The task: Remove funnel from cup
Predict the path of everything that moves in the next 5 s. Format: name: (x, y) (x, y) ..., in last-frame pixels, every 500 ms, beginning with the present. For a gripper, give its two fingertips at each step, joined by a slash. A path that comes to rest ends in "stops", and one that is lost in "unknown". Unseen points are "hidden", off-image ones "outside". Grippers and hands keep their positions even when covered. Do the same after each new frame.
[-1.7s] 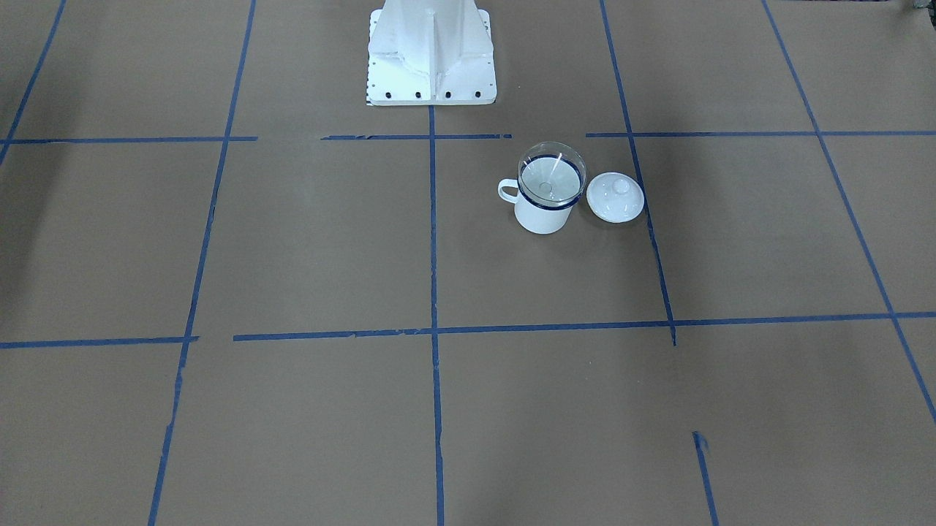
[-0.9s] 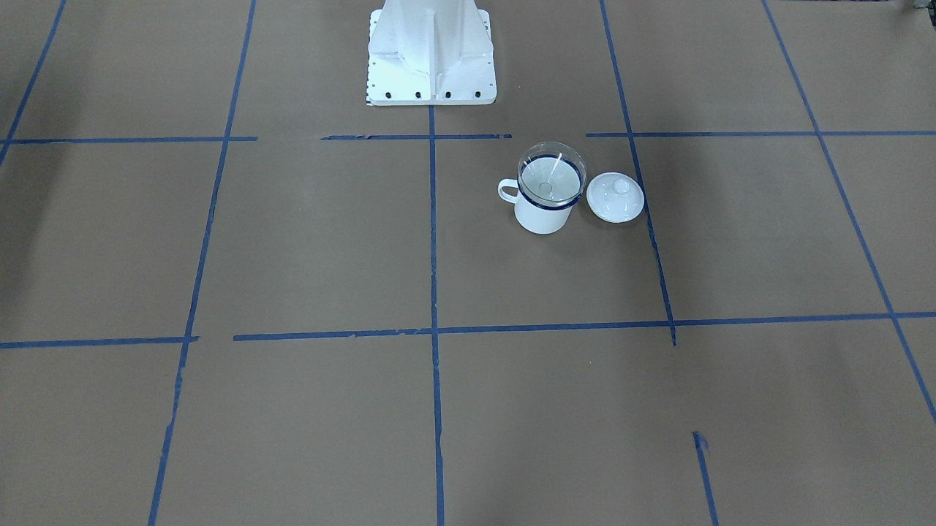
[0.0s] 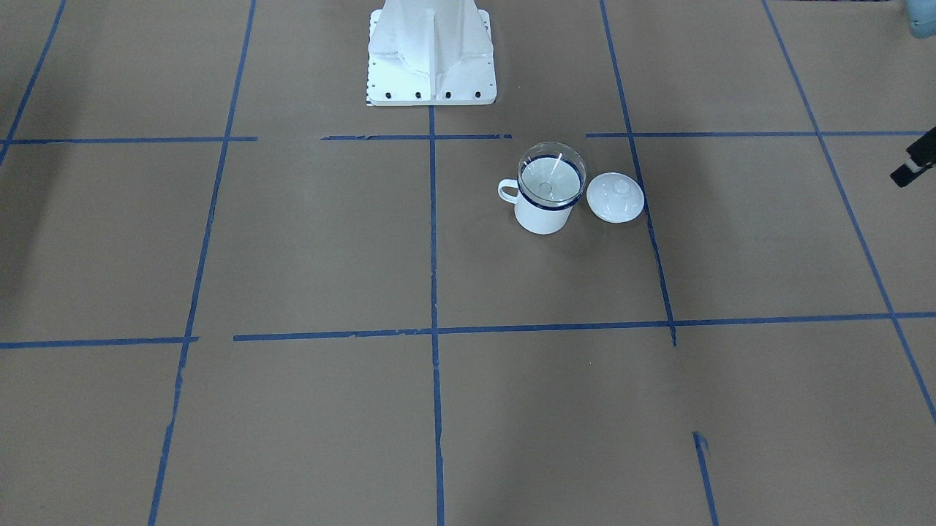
clear funnel: (550, 174) (550, 174) (550, 174) (550, 174) (550, 174) (550, 174) (550, 174) (550, 172) (562, 175) (583, 186) (592, 260)
robot's left gripper: outside/(891, 182) (759, 173)/(718, 191) (627, 168)/(584, 192) (580, 166)/(537, 190) (555, 177)/(519, 197) (548, 185)/(520, 199) (541, 190)/(523, 199) (532, 193)/(529, 194) (525, 185)/(524, 185) (549, 185)/(548, 186) (576, 267)/(575, 268)

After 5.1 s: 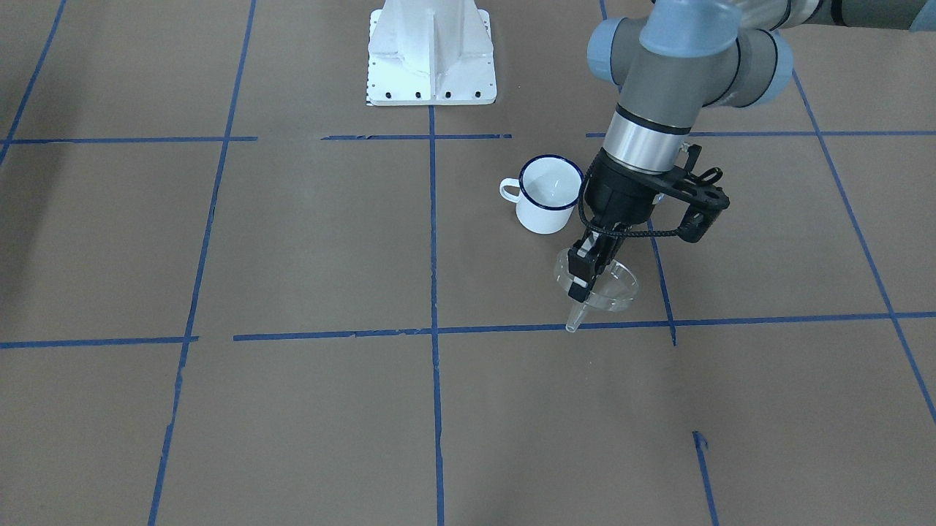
clear funnel: (594, 285) (604, 350) (603, 361) stops
robot's left gripper: (578, 292)/(577, 293) (595, 364)/(594, 365) (606, 374)/(606, 375) (599, 373)/(599, 374) (591, 370)/(591, 370) (597, 358)/(588, 373) (601, 328)/(587, 347) (632, 261)/(602, 282) (687, 199)/(652, 219) (668, 174)/(631, 194) (645, 173)/(610, 191)

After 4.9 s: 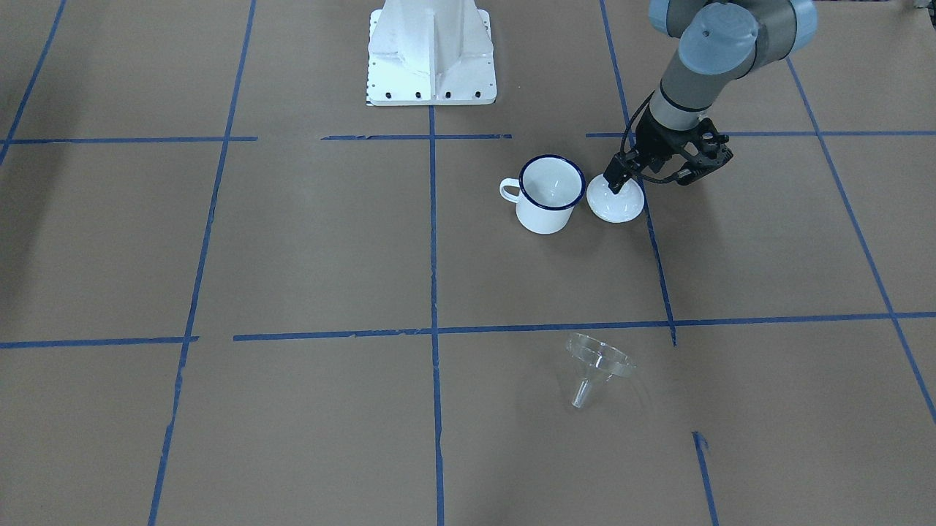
white round lid: (614, 197) (614, 197) (614, 197) (614, 197) (614, 197) (621, 191) (621, 180) (584, 179) (557, 178) stops
robot's left gripper: (651, 172)/(614, 191) (635, 176)/(604, 191) (630, 180)/(603, 193) (629, 183)/(607, 194) (628, 185)/(609, 194) (626, 182)/(612, 189) (646, 158)/(631, 166) (597, 155)/(582, 164) (564, 164)/(549, 175) stops

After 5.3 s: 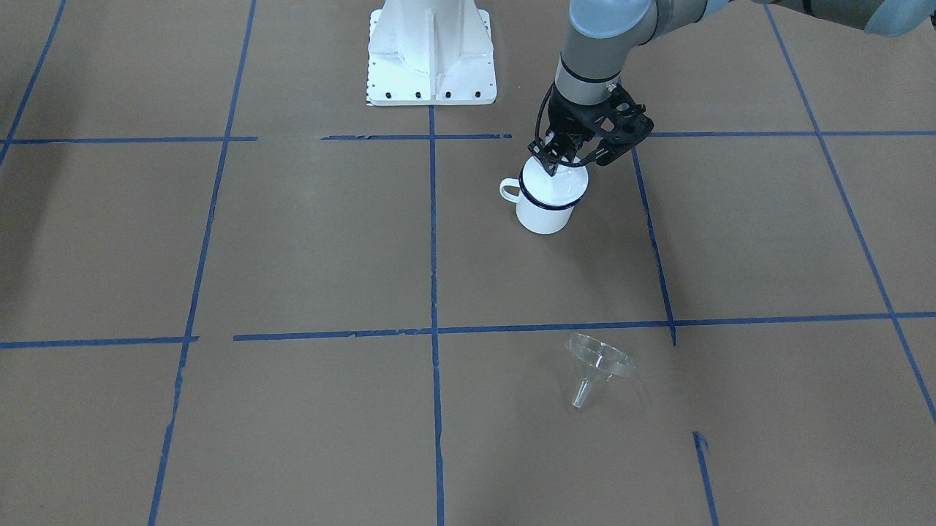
robot's left gripper: (566, 163)/(551, 173) (567, 164)/(552, 174) (567, 164)/(552, 174) (565, 162)/(550, 172) (565, 162)/(550, 171) (566, 162)/(550, 173) (579, 151)/(541, 175) (677, 173)/(626, 191) (934, 171)/(868, 182) outside outside

